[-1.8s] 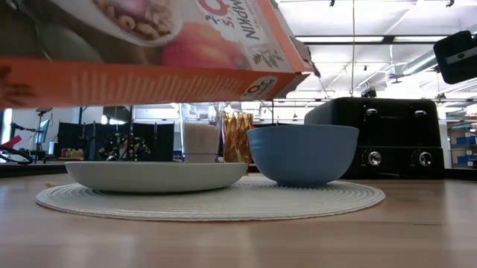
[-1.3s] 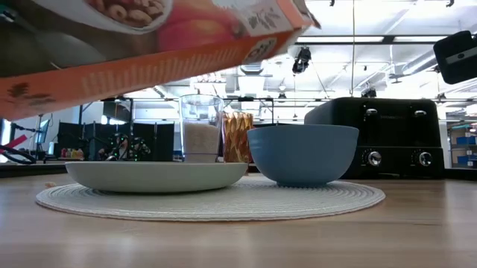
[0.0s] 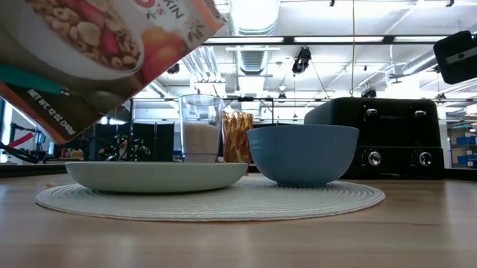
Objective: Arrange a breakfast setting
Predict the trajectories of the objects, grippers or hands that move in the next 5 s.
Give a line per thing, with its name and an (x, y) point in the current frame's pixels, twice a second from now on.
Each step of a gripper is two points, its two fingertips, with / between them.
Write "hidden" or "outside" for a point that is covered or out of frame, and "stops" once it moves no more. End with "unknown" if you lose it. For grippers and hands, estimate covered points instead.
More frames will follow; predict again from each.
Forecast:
orange cereal box: (97, 45) (98, 60) (102, 76) (103, 85) (100, 89) (96, 92) (92, 95) (90, 99) (88, 103) stops
robot's left gripper: (69, 2)/outside (81, 40)/(93, 30) (89, 65)/(103, 60) (90, 80)/(105, 77) (87, 91)/(104, 89) (83, 96)/(102, 96) (82, 100)/(101, 101) (74, 107)/(94, 108) (75, 108)/(95, 108) (70, 110)/(98, 111) (70, 114)/(100, 114)

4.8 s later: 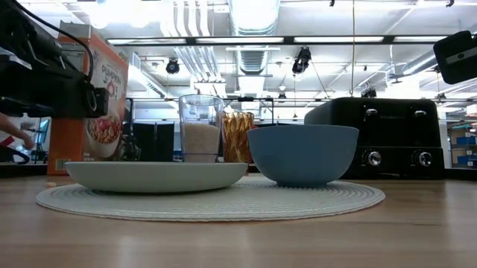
robot's left gripper: (71, 111)/(101, 112) (71, 110)/(101, 110) (75, 94)/(104, 94) (80, 58)/(109, 60) (80, 17)/(108, 21) outside outside (112, 7)/outside (102, 63)/(108, 50) (101, 69)/(101, 68) (97, 82)/(97, 82)

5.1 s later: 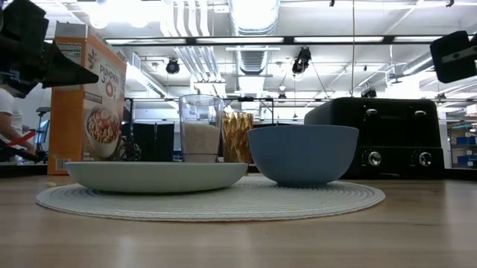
robot's left gripper: (98, 79)/(98, 79) (97, 78)/(97, 78) (97, 81)/(97, 80) (98, 75)/(98, 75) (103, 52)/(103, 52) (98, 77)/(98, 77) (94, 98)/(94, 98) stops
robot's right gripper: outside outside (399, 35)/(394, 41) (397, 29)/(393, 37) (407, 43)/(405, 49) (395, 36)/(395, 41) (387, 48)/(390, 53) (387, 38)/(388, 44) (388, 32)/(388, 38) (392, 22)/(391, 29) outside

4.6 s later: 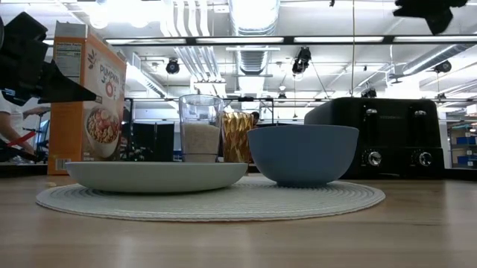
robot's right gripper: (386, 18)/(385, 25) outside (391, 29)/(389, 35) (389, 42)/(389, 47) (356, 24)/(356, 31) (355, 35)/(357, 40) (355, 62)/(357, 66) (329, 78)/(332, 82) (323, 88)/(331, 93) (319, 109)/(327, 112) (323, 115)/(329, 116)

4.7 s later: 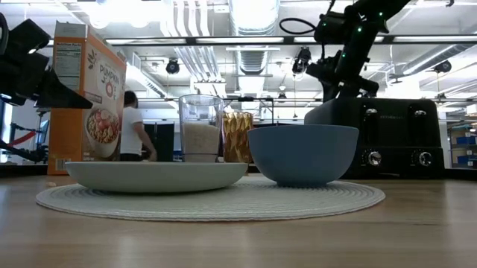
slice of brown bread: hidden hidden hidden (310, 40) (262, 21) (204, 48) (183, 78) (172, 108) (157, 120) (146, 138) (154, 147)
blue bowl: (303, 154) (303, 154) (303, 154) (303, 154) (303, 154) (303, 154) (303, 154) (303, 154) (303, 154) (305, 149) (314, 150)
robot's right gripper: (320, 114)/(328, 116) (326, 116)/(327, 116) (321, 88)/(321, 88) (310, 26)/(310, 26) outside outside (165, 32)/(165, 32) (156, 62)/(156, 62) (159, 70)/(159, 70) (150, 92)/(150, 92) (145, 80)/(145, 80)

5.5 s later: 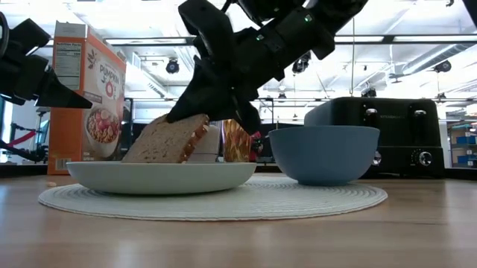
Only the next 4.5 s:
robot's left gripper: (91, 105)/(91, 105) (91, 105)/(91, 105) (91, 105)/(91, 105) (84, 117)/(84, 117) (84, 117)/(84, 117) (84, 117)/(84, 117) (84, 118)/(84, 118) (84, 121)/(84, 121) stops
robot's right gripper: (158, 103)/(159, 105) (170, 109)/(179, 116) (263, 18)/(265, 36) outside outside outside outside outside outside outside

